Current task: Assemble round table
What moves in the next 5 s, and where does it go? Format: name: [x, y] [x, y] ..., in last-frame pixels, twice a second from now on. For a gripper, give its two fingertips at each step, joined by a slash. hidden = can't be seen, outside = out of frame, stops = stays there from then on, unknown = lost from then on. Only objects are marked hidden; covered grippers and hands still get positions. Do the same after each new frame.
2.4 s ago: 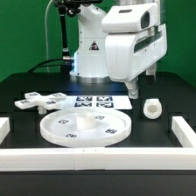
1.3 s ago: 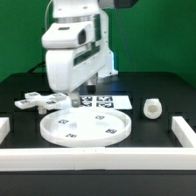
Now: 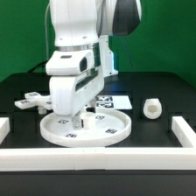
white round tabletop: [86, 127] [85, 128] [89, 129] [104, 133] [123, 135] [130, 136] stops
gripper: [79, 128]/[89, 117] [80, 127]/[87, 120] [80, 127]/[87, 120] [100, 132]/[105, 125] [124, 136]/[127, 128] [125, 138]/[130, 128] [122, 122]/[130, 112] [125, 99]/[143, 92] [130, 99]/[148, 93] [128, 99]/[157, 95] [132, 99]/[161, 96]

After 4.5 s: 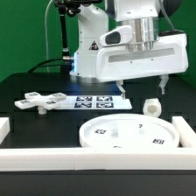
white cylindrical table leg: [153, 109] [153, 109] [153, 109] [153, 109] [153, 109] [153, 109] [152, 109] [151, 101] [149, 91] [145, 87] [137, 89]
gripper: [128, 99]/[157, 95] [132, 99]/[161, 96] [135, 98]/[163, 98] [134, 103]/[162, 101] [138, 107]/[165, 106] [138, 111]/[165, 110] [144, 112]/[161, 111] [143, 96]/[161, 93] [144, 89]/[163, 85] [137, 85]/[156, 79] [131, 90]/[151, 85]

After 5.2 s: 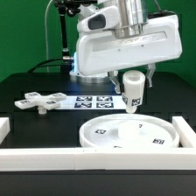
white cylindrical table leg: [134, 90] [125, 93] [131, 97] [132, 101] [132, 103] [132, 105] stops
gripper: [124, 92]/[144, 88] [114, 91]/[134, 90] [120, 95]/[140, 93] [123, 99]/[143, 97] [122, 103]/[142, 101] [122, 103]/[142, 101] [117, 103]/[147, 101] [112, 95]/[144, 93] [111, 90]/[143, 88] [117, 93]/[149, 88] [117, 94]/[148, 86]

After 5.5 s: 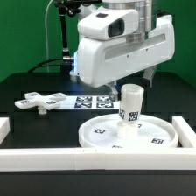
gripper: [118, 99]/[144, 88] [123, 104]/[145, 92] [123, 104]/[142, 94] [125, 103]/[140, 96] [120, 102]/[140, 97] [118, 100]/[139, 99] [117, 99]/[137, 100] [123, 97]/[135, 101] [132, 95]/[135, 102] [133, 95]/[136, 103] [129, 93]/[146, 100]

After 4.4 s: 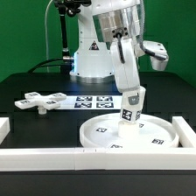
gripper: [134, 96]/[135, 102] [130, 93]/[145, 101] [120, 96]/[148, 99] [112, 99]/[146, 96] [112, 101]/[145, 95] [121, 102]/[145, 93] [125, 103]/[137, 93] [132, 105]/[130, 95] [134, 104]/[128, 96] [132, 104]/[128, 98] [127, 104]/[133, 98]

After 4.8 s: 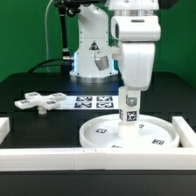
gripper: [131, 104]/[130, 98] [125, 104]/[136, 98] [120, 103]/[137, 99] [117, 102]/[138, 101] [117, 102]/[138, 102] [122, 100]/[135, 103] [128, 99]/[133, 104] [129, 99]/[133, 104] [122, 100]/[144, 103] [118, 102]/[147, 101] [117, 102]/[150, 97]

